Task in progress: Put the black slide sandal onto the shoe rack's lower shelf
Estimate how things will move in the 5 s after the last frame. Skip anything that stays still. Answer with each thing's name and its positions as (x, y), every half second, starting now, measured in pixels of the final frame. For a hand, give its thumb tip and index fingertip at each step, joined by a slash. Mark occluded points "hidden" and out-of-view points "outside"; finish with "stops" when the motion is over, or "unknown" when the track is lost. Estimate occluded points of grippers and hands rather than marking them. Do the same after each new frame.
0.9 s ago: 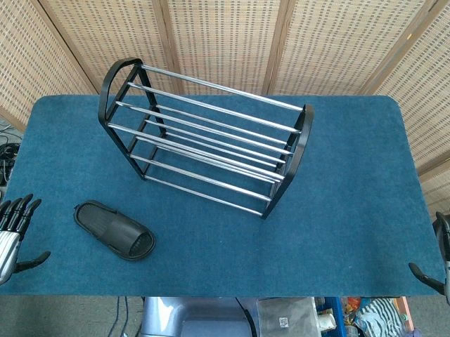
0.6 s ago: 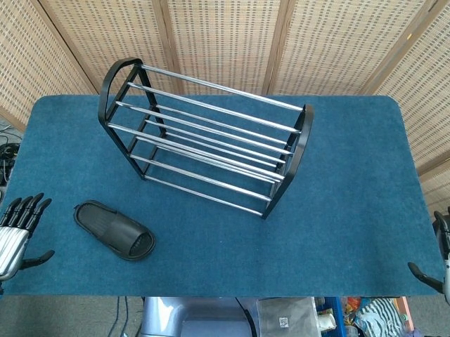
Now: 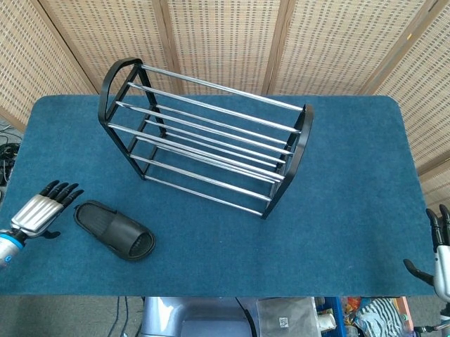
black slide sandal: (115, 230) (115, 230) (116, 230) (121, 231) (128, 230) (139, 212) (161, 204) (171, 197) (173, 189) (171, 181) (165, 169)
left robot hand: (60, 233)/(83, 191) (86, 238)/(111, 199) (96, 239)/(123, 202) (100, 243)/(123, 207) (106, 245)/(127, 208) (120, 232)/(129, 192) (152, 228)/(146, 190) (165, 223)/(154, 187) (166, 215)/(155, 181) (165, 207)/(152, 173) (161, 196)/(145, 166)
right robot hand: (405, 260)/(427, 209) (407, 259)/(431, 209) (409, 259)/(434, 209) stops

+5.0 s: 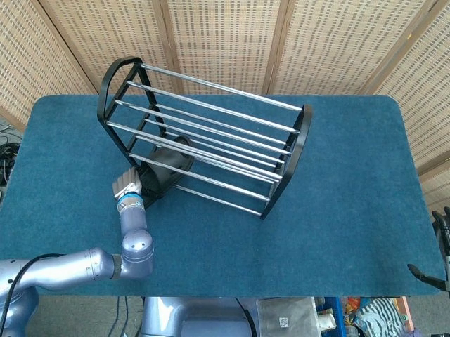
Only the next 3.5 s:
black slide sandal: (165, 169) (172, 167) (177, 165) (182, 167) stops
left robot hand: (160, 196)/(144, 166) (166, 194)/(151, 165) (172, 191)/(156, 163) (177, 188)/(160, 160) (177, 190)/(162, 159) (169, 199)/(156, 165) (155, 209)/(152, 169) (111, 236)/(120, 187)

